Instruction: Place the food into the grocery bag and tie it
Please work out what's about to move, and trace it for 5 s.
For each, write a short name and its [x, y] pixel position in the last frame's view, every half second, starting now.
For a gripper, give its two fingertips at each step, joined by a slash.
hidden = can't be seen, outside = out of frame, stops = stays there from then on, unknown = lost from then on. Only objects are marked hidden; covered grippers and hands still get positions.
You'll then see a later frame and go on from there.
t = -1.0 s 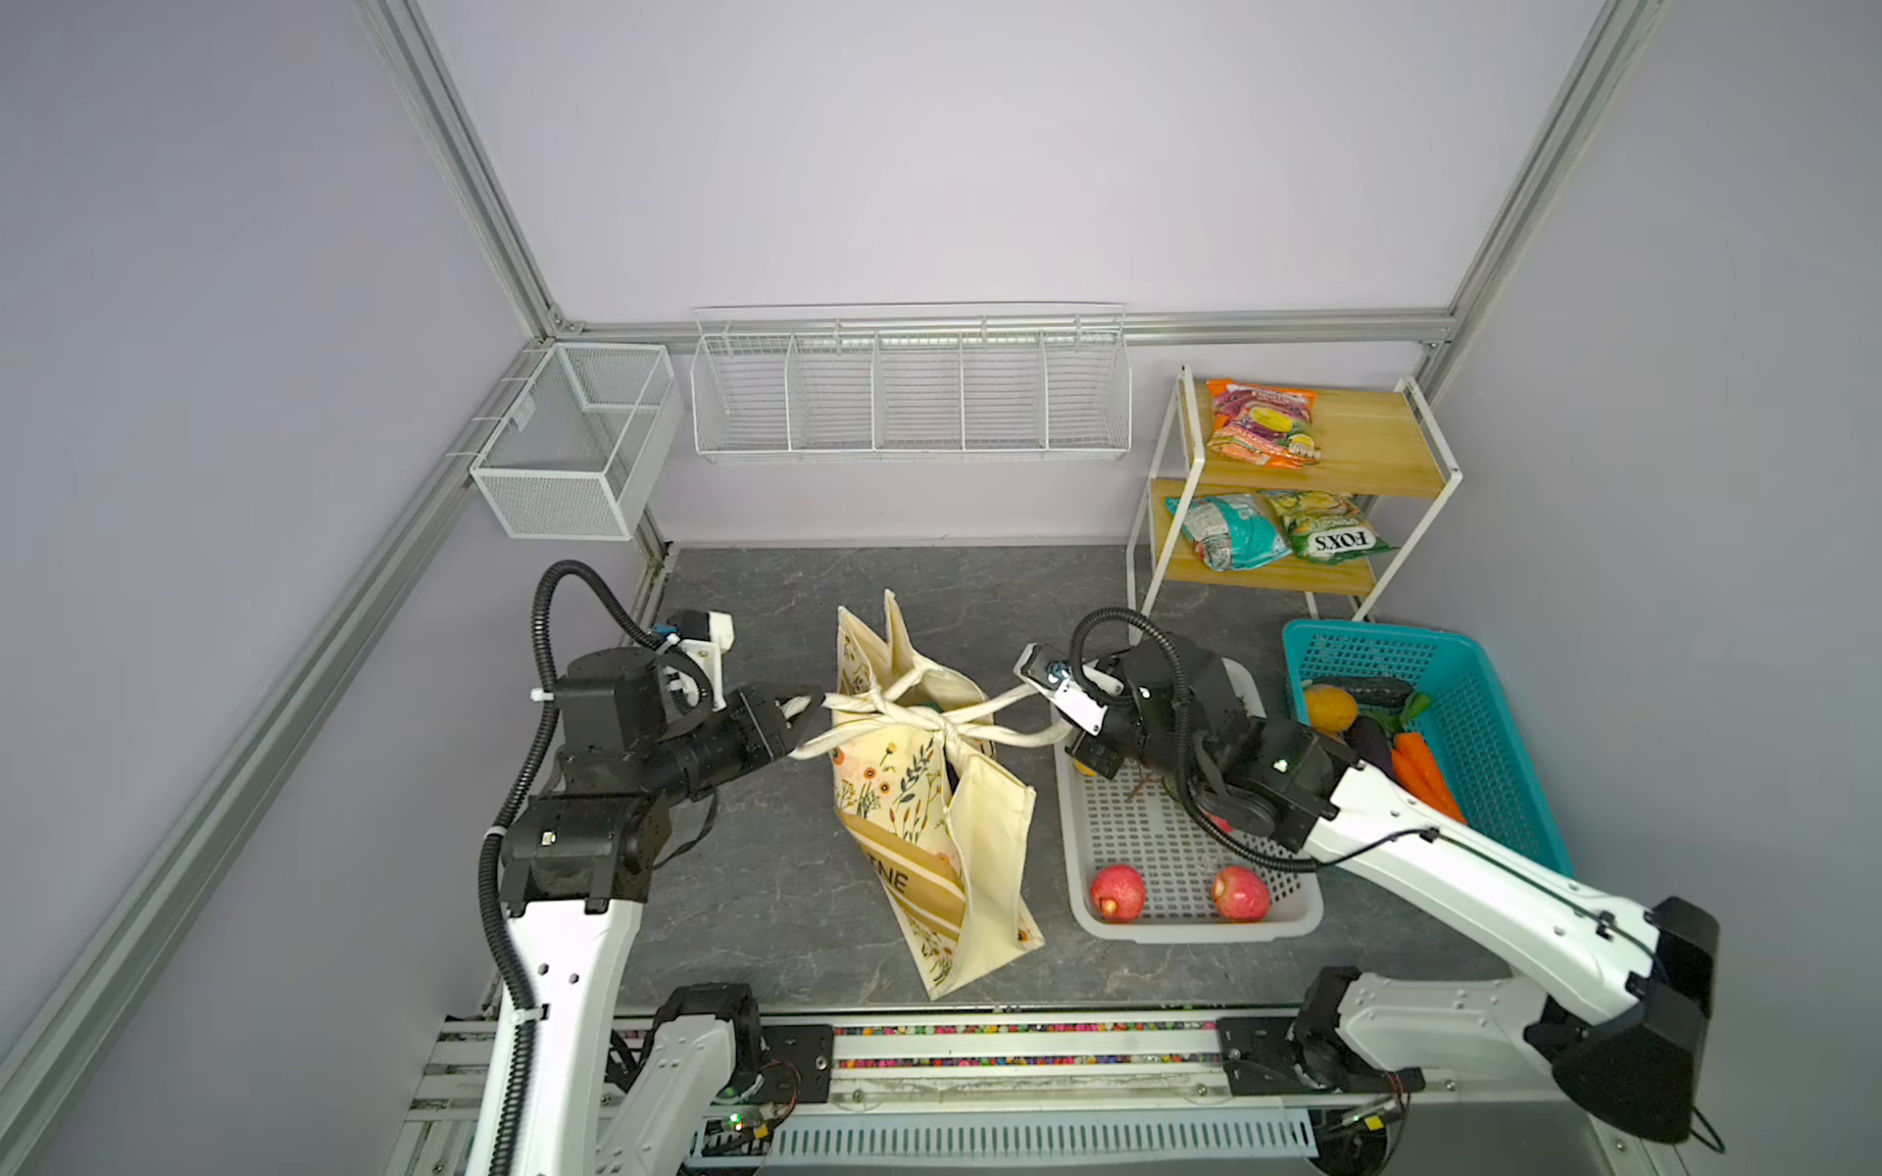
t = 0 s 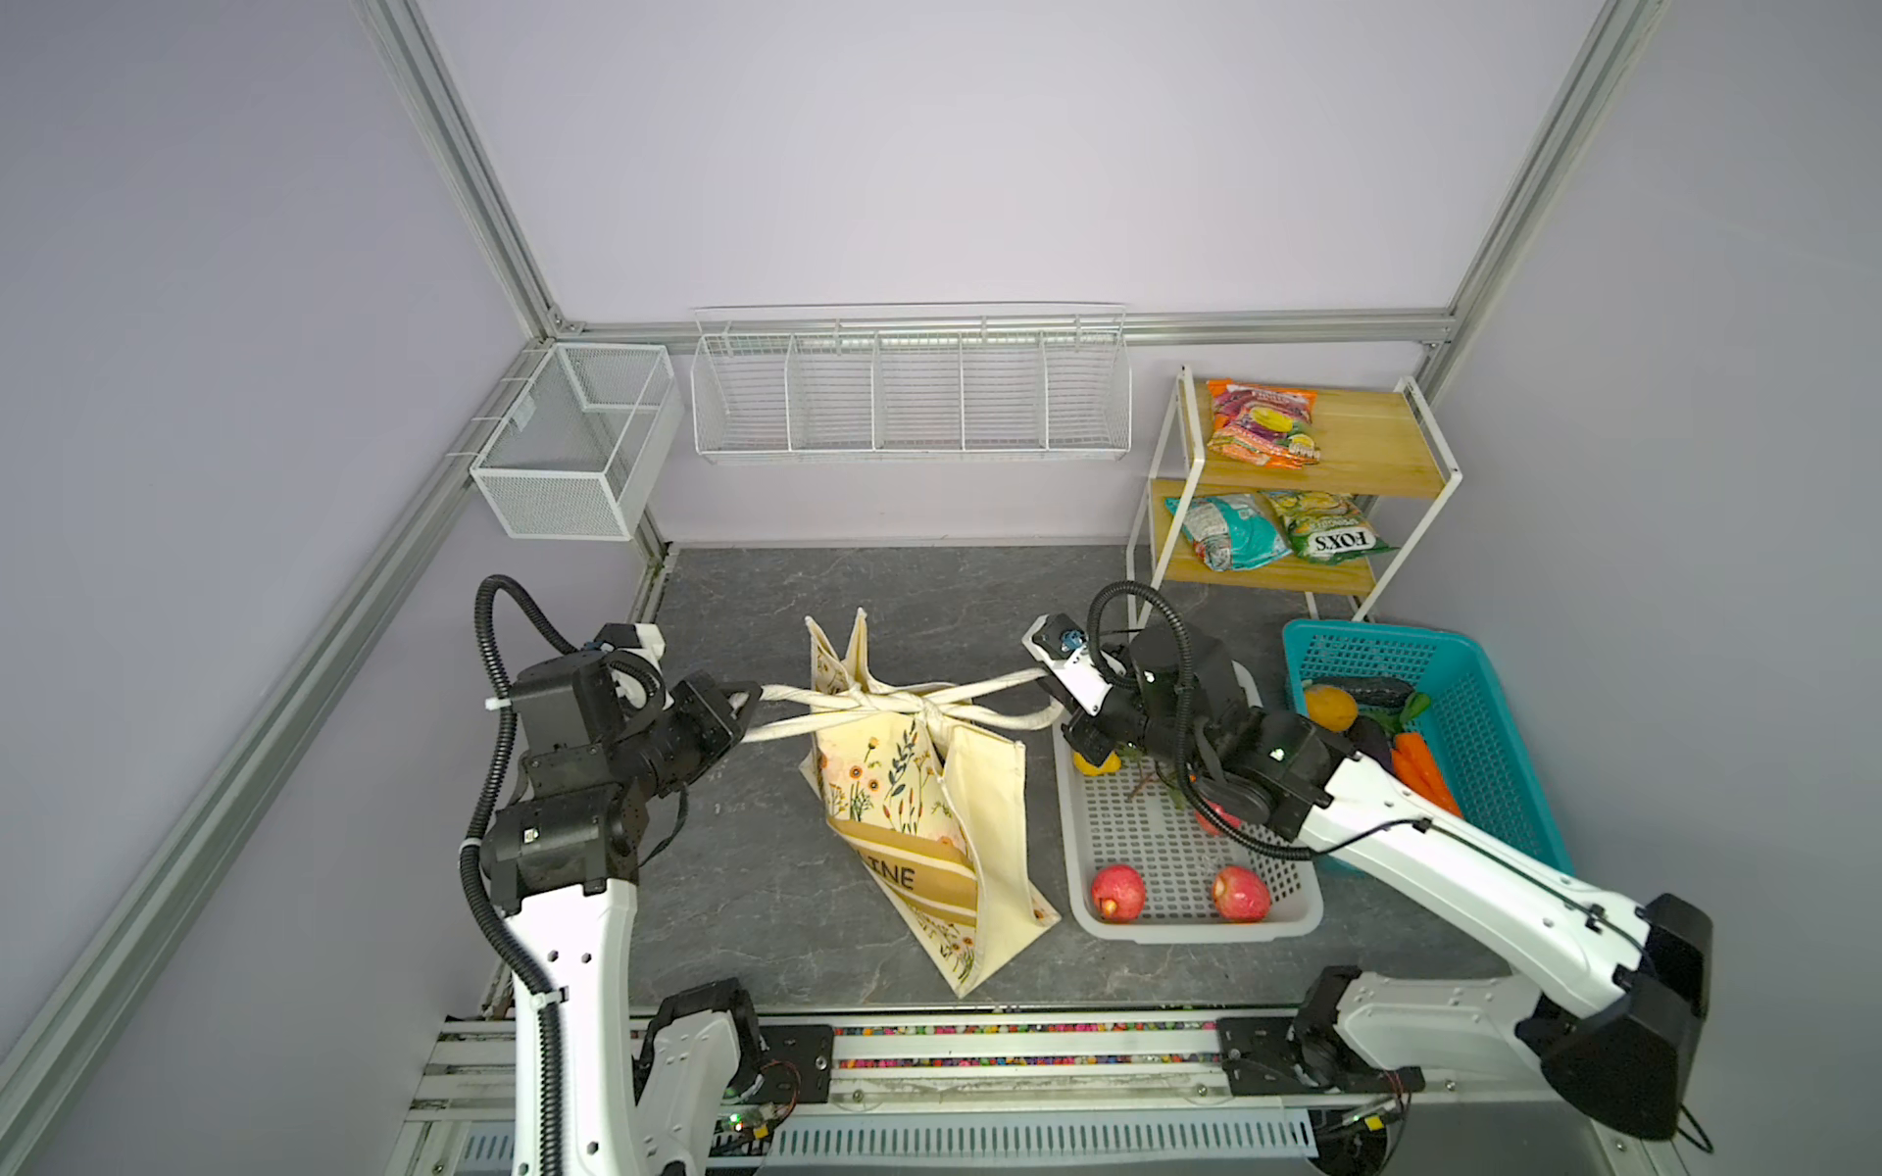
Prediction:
robot's left gripper: [744, 694]/[747, 691] [752, 693]/[754, 690] [752, 711]/[760, 703] [700, 718]/[748, 683] [601, 788]/[663, 733] [604, 826]/[665, 756] [610, 820]/[675, 758] [628, 805]/[696, 755] [656, 745]/[726, 710] [693, 697]/[766, 677] [693, 697]/[766, 678]
robot's right gripper: [1047, 675]/[1050, 671] [1056, 673]/[1059, 670] [1063, 697]/[1067, 692] [1061, 744]/[1104, 674] [1174, 689]/[1249, 653] [1242, 734]/[1316, 738] [1254, 711]/[1325, 721] [1249, 677]/[1317, 687] [1240, 671]/[1308, 676] stops

